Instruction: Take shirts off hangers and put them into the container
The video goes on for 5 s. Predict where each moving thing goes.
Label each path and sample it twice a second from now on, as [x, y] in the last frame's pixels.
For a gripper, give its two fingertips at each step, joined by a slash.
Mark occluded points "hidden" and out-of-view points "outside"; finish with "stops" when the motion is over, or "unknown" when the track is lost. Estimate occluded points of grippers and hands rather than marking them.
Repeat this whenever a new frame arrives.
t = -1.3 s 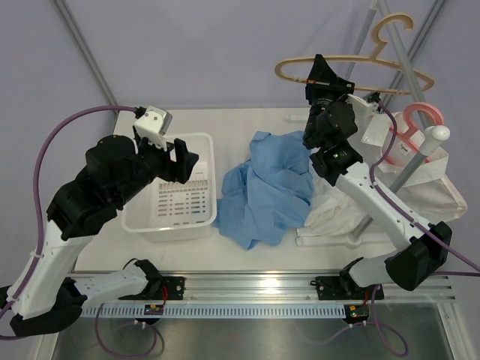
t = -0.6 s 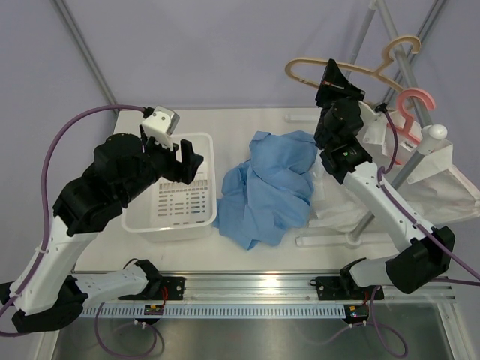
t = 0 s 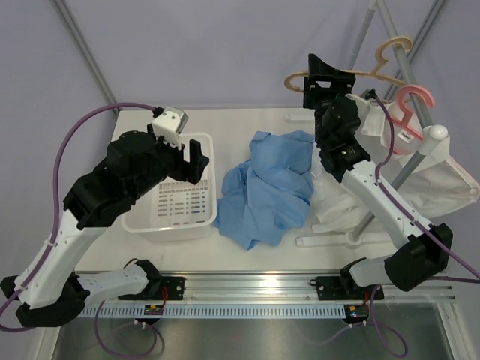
tan hanger: [365, 83] [370, 84] [375, 86] [378, 87] [376, 87] [374, 86] [377, 87] stops
blue shirt: [268, 190] [268, 190] [268, 190] [266, 190] [257, 171] [186, 115] [106, 108] [155, 140] [175, 154] [180, 180] [182, 191]
white shirt: [385, 175] [384, 173] [382, 170] [381, 167] stops
robot's left gripper: [183, 149]/[208, 159] [220, 154]/[244, 166] [241, 145]/[262, 152] [256, 188]/[269, 194] [245, 161]/[246, 161] outside [73, 18]/[74, 18] [126, 74]/[127, 74] [164, 105]/[165, 105] [142, 148]/[143, 148] [157, 179]/[158, 179]
robot's right gripper: [313, 57]/[309, 76] [264, 66]/[272, 83] [297, 136]/[307, 133] [321, 162]/[330, 154] [330, 169]/[339, 160] [333, 174]/[344, 167] [319, 177]/[331, 170] [323, 180]/[332, 173] [329, 183]/[338, 175] [323, 171]/[340, 166] [323, 177]/[340, 170]

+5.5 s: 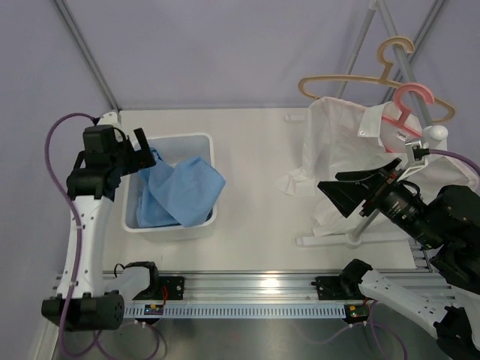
white shirt: [377, 166] [377, 166] [377, 166] [377, 166] [379, 166] [379, 166] [382, 171] [375, 172] [360, 169] [328, 169] [292, 188]
pink hanger: [396, 134] [396, 134] [396, 134] [396, 134] [396, 134] [396, 134] [403, 141] [403, 139] [393, 126] [355, 117] [298, 144]
robot's left gripper: [124, 165]/[152, 156] [172, 129]/[197, 135] [285, 111]/[300, 140] [328, 88]/[336, 122] [348, 98]/[353, 130] [352, 95]/[357, 127] [354, 114]/[356, 129] [369, 145]/[369, 145] [351, 124]/[351, 125] [308, 127]/[308, 128] [258, 159]/[259, 160]
robot's right gripper: [319, 181]/[336, 173] [292, 198]/[292, 198] [283, 223]/[283, 223] [286, 227]/[286, 227] [289, 228]/[289, 228] [288, 228]/[288, 228] [287, 228]/[287, 228] [291, 229]/[291, 229] [299, 227]/[299, 227] [294, 219]/[300, 217] [284, 187]/[297, 181]

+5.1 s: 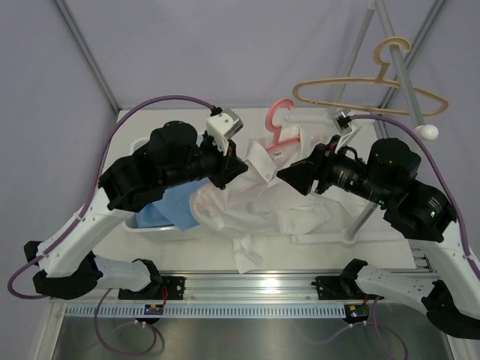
white shirt: [282, 195] [273, 202] [272, 202] [276, 198] [280, 194] [271, 196] [261, 197] [257, 191] [264, 194] [268, 195] [271, 196]
pink hanger: [281, 155] [272, 164] [273, 164] [280, 160] [287, 155] [305, 156] [323, 157] [324, 141] [319, 144] [321, 146] [323, 148]
robot's left gripper: [246, 166]/[247, 167] [227, 176]/[228, 177] [235, 179]/[236, 179] [228, 178]/[236, 186] [207, 189]/[221, 202] [195, 196]/[195, 196] [153, 183]/[153, 183] [140, 189]/[140, 189] [169, 166]/[186, 180] [211, 163]/[228, 181] [208, 175]/[222, 198]
robot's right gripper: [278, 172]/[290, 165] [256, 150]/[270, 144] [259, 143]/[262, 141] [266, 140]/[266, 140] [282, 128]/[282, 128] [318, 128]/[318, 128] [335, 139]/[335, 139] [329, 122]/[329, 122] [327, 118]/[327, 118] [329, 133]/[329, 133] [325, 131]/[325, 131]

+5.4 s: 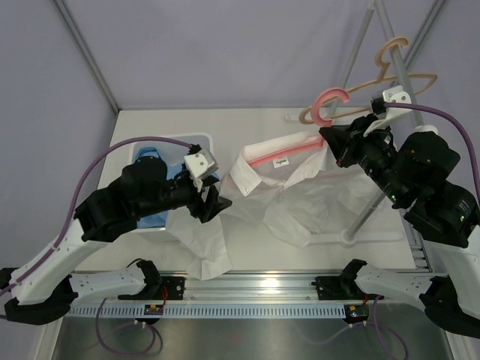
white shirt: [274, 196] [264, 198] [252, 204] [243, 206] [235, 205] [243, 203] [251, 200] [257, 195] [245, 207] [247, 212] [256, 210]
pink hanger: [325, 150] [321, 153] [300, 164] [281, 165] [275, 166] [277, 160] [279, 153] [275, 145] [244, 160] [247, 164] [265, 160]
robot's left gripper: [219, 183]/[232, 202] [196, 170]/[196, 170] [178, 176]/[178, 176] [165, 173]/[165, 173] [159, 167]/[159, 167] [165, 183]/[165, 183] [204, 184]/[204, 184] [233, 178]/[233, 178] [236, 175]/[236, 175] [239, 175]/[239, 175] [225, 186]/[230, 192]
robot's right gripper: [327, 127]/[327, 127] [329, 132]/[329, 132] [312, 145]/[312, 145] [275, 148]/[275, 148] [281, 148]/[281, 148] [293, 146]/[293, 146] [300, 131]/[300, 131] [282, 122]/[282, 122] [245, 131]/[245, 131] [245, 149]/[245, 149] [287, 127]/[287, 127]

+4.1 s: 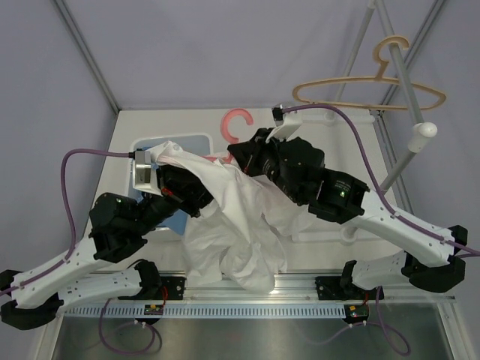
white shirt: [240, 212] [249, 211] [259, 210] [267, 215] [271, 219] [274, 219] [279, 220] [284, 221] [285, 220] [282, 219] [279, 218]
pink hanger: [233, 166] [252, 163] [270, 159] [284, 165] [292, 168] [294, 165] [300, 158] [306, 151] [298, 148] [277, 149] [257, 150]
robot's left gripper: [234, 171]/[234, 172] [239, 177]/[239, 177] [219, 192]/[227, 200] [187, 203]/[197, 212] [197, 194]/[209, 212] [223, 202]/[227, 208] [207, 198]/[207, 198] [226, 202]/[228, 206] [160, 165]/[174, 195] [215, 175]/[227, 204] [214, 175]/[215, 176]
robot's right gripper: [233, 147]/[233, 147] [258, 145]/[258, 145] [286, 130]/[286, 130] [299, 140]/[299, 140] [305, 145]/[305, 145] [310, 140]/[310, 140] [326, 133]/[326, 133] [340, 120]/[340, 120] [315, 135]/[315, 135] [298, 147]/[298, 147] [287, 160]/[314, 142]

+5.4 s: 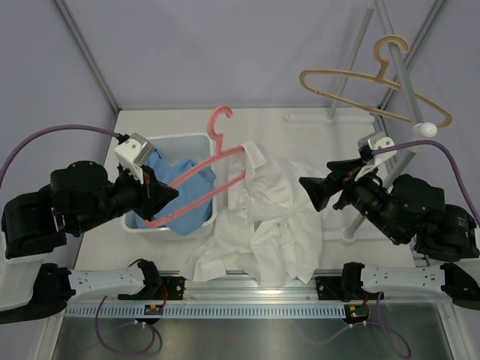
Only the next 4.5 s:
white shirt: [263, 223] [268, 234] [269, 234] [267, 234] stops
pink hanger: [219, 171] [229, 202] [229, 201] [209, 198] [189, 187] [283, 140] [349, 117] [378, 132] stops
robot's left gripper: [178, 191]/[179, 192] [189, 216]/[189, 217] [189, 213]/[189, 213] [172, 214]/[172, 215] [116, 222]/[116, 223] [245, 158]/[246, 159] [307, 131]/[307, 132] [333, 143]/[334, 144] [277, 139]/[298, 162] [240, 204]/[260, 222]
robot's right gripper: [300, 177]/[326, 163] [266, 197]/[290, 183] [268, 201]/[280, 195] [297, 191]/[297, 191] [317, 194]/[317, 194] [306, 220]/[306, 220] [297, 228]/[297, 228] [302, 228]/[302, 228] [291, 229]/[316, 225] [305, 212]/[332, 208]

